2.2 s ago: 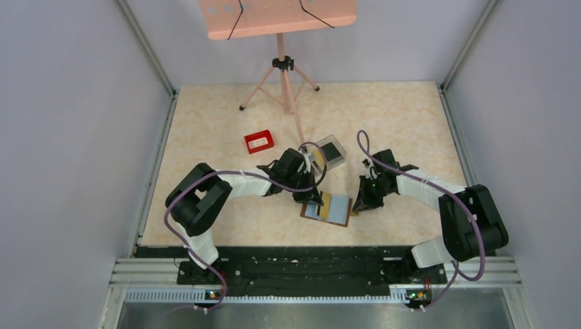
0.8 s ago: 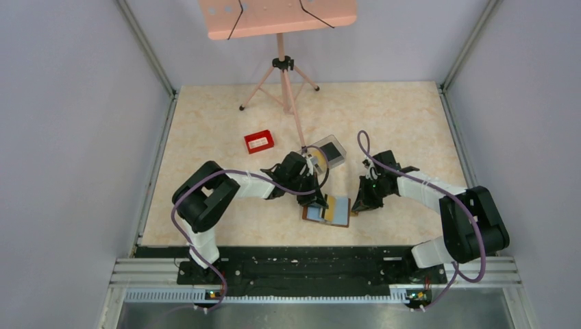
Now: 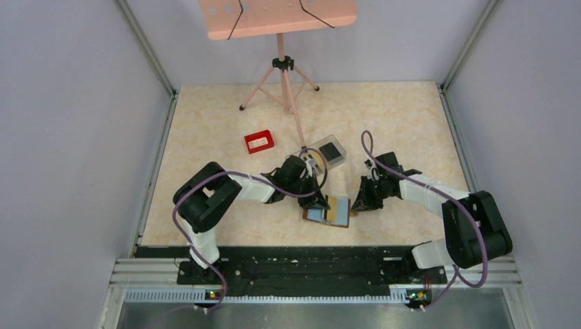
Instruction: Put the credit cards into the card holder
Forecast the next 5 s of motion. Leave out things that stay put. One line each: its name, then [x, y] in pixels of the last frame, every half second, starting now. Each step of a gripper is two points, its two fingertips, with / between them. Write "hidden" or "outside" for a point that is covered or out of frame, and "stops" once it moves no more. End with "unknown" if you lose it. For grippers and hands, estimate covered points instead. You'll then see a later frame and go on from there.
gold credit card with black stripe: [330, 209] [329, 210] [326, 211] [331, 212] [333, 213] [338, 212] [341, 212] [344, 210] stops
robot's left gripper: [329, 208]/[329, 208] [325, 210]/[333, 209] [321, 209]/[330, 209] [330, 213]/[338, 213] [322, 213]/[332, 215] [319, 212]/[328, 214] [332, 214]/[340, 215] [320, 208]/[331, 209] [312, 184]/[319, 184] [306, 177]/[313, 177] [302, 205]/[309, 204]
robot's right gripper: [353, 209]/[353, 209] [351, 208]/[351, 208] [351, 208]/[351, 208] [352, 209]/[352, 209] [351, 209]/[351, 209] [350, 208]/[351, 208] [351, 208]/[351, 208] [359, 205]/[359, 205] [365, 199]/[365, 199] [364, 196]/[364, 196] [362, 202]/[362, 203]

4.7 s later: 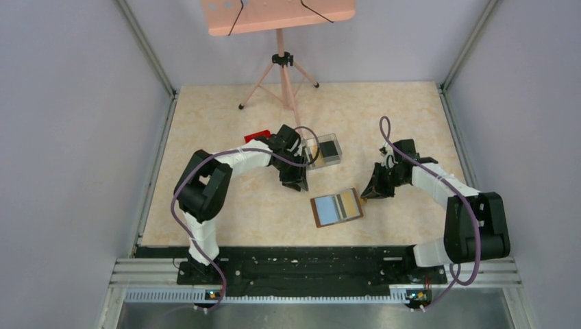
robot's left gripper: [301, 189]/[308, 189] [302, 210]/[311, 207] [311, 206]/[318, 203] [326, 200]/[331, 198] [342, 203]/[347, 201] [338, 201]/[339, 201] [334, 200]/[334, 200] [332, 201]/[332, 201] stops
robot's right gripper: [363, 196]/[364, 196] [361, 207]/[362, 207] [361, 207]/[361, 207] [361, 207]/[361, 207] [353, 206]/[353, 206] [352, 202]/[352, 202] [350, 197]/[354, 200] [352, 196]/[361, 201] [350, 200]/[357, 203] [345, 197]/[353, 201] [344, 200]/[347, 202]

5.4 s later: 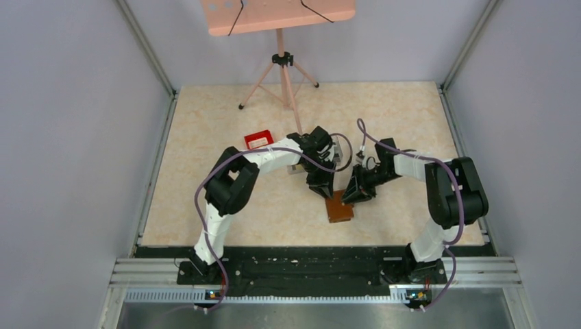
robot's left gripper: [328, 198]/[333, 198] [335, 196]/[340, 195] [344, 199]/[349, 198] [348, 201]/[351, 200] [351, 202]/[351, 202] [348, 203]/[350, 203] [351, 202]/[351, 202] [347, 201]/[347, 201] [346, 203]/[349, 203] [350, 203]/[353, 203] [352, 207]/[353, 206]
robot's right gripper: [341, 200]/[345, 202] [349, 183]/[351, 184] [355, 195]/[355, 195] [354, 199]/[354, 199] stops

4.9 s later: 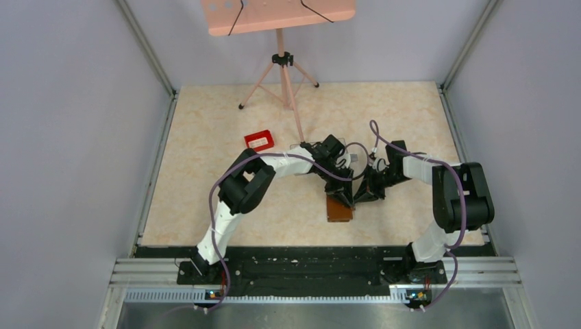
brown leather card holder: [340, 205] [340, 205] [336, 205] [331, 205] [324, 208] [319, 209] stops
robot's left gripper: [350, 207]/[354, 206] [352, 207]/[352, 207] [343, 206]/[343, 206] [337, 202]/[337, 202] [333, 206]/[333, 206] [327, 211]/[327, 211] [329, 207]/[329, 207] [322, 206]/[322, 206] stops
robot's right gripper: [353, 201]/[353, 201] [353, 201]/[353, 201] [351, 200]/[351, 200] [341, 196]/[341, 196] [338, 194]/[338, 194] [332, 196]/[332, 196] [325, 199]/[325, 199] stops

